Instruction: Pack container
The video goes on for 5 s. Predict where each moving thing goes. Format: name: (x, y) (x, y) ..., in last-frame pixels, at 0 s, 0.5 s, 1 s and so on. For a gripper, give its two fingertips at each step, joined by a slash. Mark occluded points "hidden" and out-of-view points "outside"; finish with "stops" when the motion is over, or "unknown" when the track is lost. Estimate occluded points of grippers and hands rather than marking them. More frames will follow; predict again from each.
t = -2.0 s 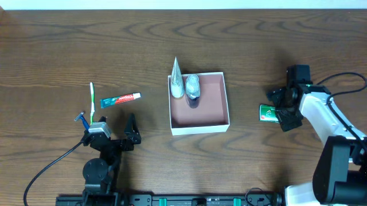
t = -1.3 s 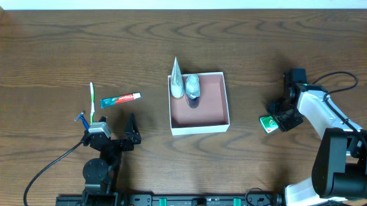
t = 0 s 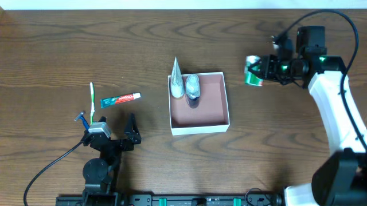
green soap box: (253, 71) (209, 81) (196, 98) (193, 107) (189, 109) (184, 109) (181, 113) (182, 113) (183, 113) (184, 114) (183, 116)
robot's right gripper: (253, 68)/(261, 70) (207, 79)/(214, 79) (191, 98)/(199, 99) (191, 105)/(199, 107) (185, 108)/(193, 109) (180, 107)/(189, 107) (178, 112)/(187, 113) (178, 112)/(188, 112) (178, 111)/(188, 112) (180, 114)/(190, 114) (178, 113)/(191, 114)

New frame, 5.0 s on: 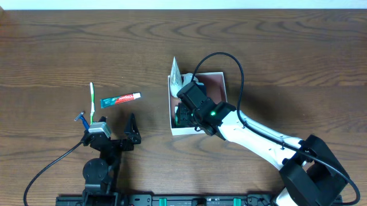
robot's left gripper: (106, 113)/(134, 112) (106, 113)/(134, 112) (106, 113)/(134, 112) (106, 113)/(134, 112) (106, 113)/(134, 112) (108, 114)/(137, 114) (102, 92)/(134, 89) (124, 83)/(150, 81) (119, 95)/(134, 73) (122, 103)/(129, 80) (128, 108)/(132, 90)
robot's right gripper: (178, 113)/(191, 114) (176, 111)/(190, 111) (191, 104)/(206, 105) (248, 81)/(274, 96) (293, 80)/(314, 102) stops

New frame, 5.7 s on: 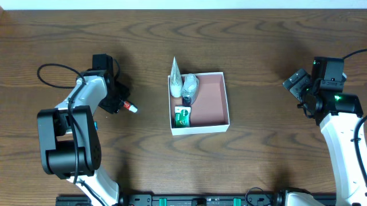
Colgate toothpaste tube: (120, 101) (120, 104) (123, 97) (136, 86) hidden hidden hidden hidden hidden hidden hidden
robot's left gripper: (122, 99)/(127, 92) (123, 101)/(126, 98) (130, 97)/(133, 94) (135, 76)/(139, 75) (180, 81)/(185, 82) (214, 89)/(218, 91) (213, 95)/(216, 96) (211, 101)/(214, 101) (208, 102)/(213, 102) (209, 100)/(215, 101) (225, 87)/(233, 90)

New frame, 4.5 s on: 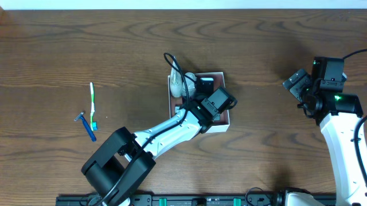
green and white toothbrush: (93, 106) (93, 106) (93, 106) (93, 106) (93, 106) (93, 106) (95, 105) (99, 105) (104, 108) (123, 81) (154, 68)
robot's left gripper: (209, 100)/(215, 101) (225, 87)/(233, 90) (133, 85)/(147, 83) (85, 87)/(100, 79) (92, 96)/(109, 92) (90, 92)/(108, 89) (93, 96)/(110, 93) (102, 97)/(104, 96) (106, 100)/(107, 100) (114, 71)/(114, 71) (158, 61)/(159, 61)

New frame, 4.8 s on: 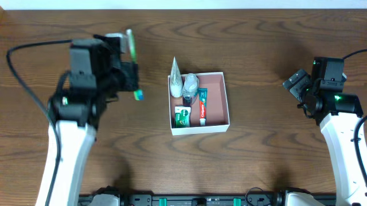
green and white toothbrush: (134, 65) (181, 73) (221, 82) (216, 87) (212, 89) (211, 93) (210, 94) hidden (208, 104) stops
robot's left gripper: (139, 58)/(140, 58) (193, 70)/(193, 71) (227, 81)/(228, 81) (223, 88)/(223, 88) (219, 91)/(220, 91) (218, 96)/(218, 96) (217, 98)/(221, 98) (216, 98)/(221, 98) (176, 77)/(189, 79) (57, 83)/(82, 70) (51, 93)/(73, 81)

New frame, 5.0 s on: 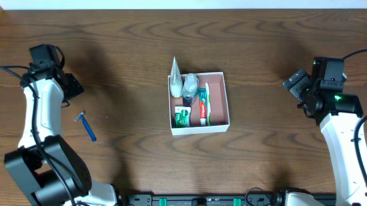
blue razor: (86, 126) (86, 126) (86, 126) (86, 126) (87, 126) (87, 126) (88, 128) (88, 128) (87, 128) (95, 121) (95, 121)
robot's left gripper: (51, 93)/(73, 81) (67, 92)/(88, 83) (72, 97)/(92, 88) (76, 101)/(95, 92) (77, 104)/(96, 94) (76, 108)/(94, 96) (65, 124)/(80, 107) (71, 127)/(85, 110) (82, 118)/(87, 112) (93, 111)/(94, 110) (93, 110)/(94, 109)

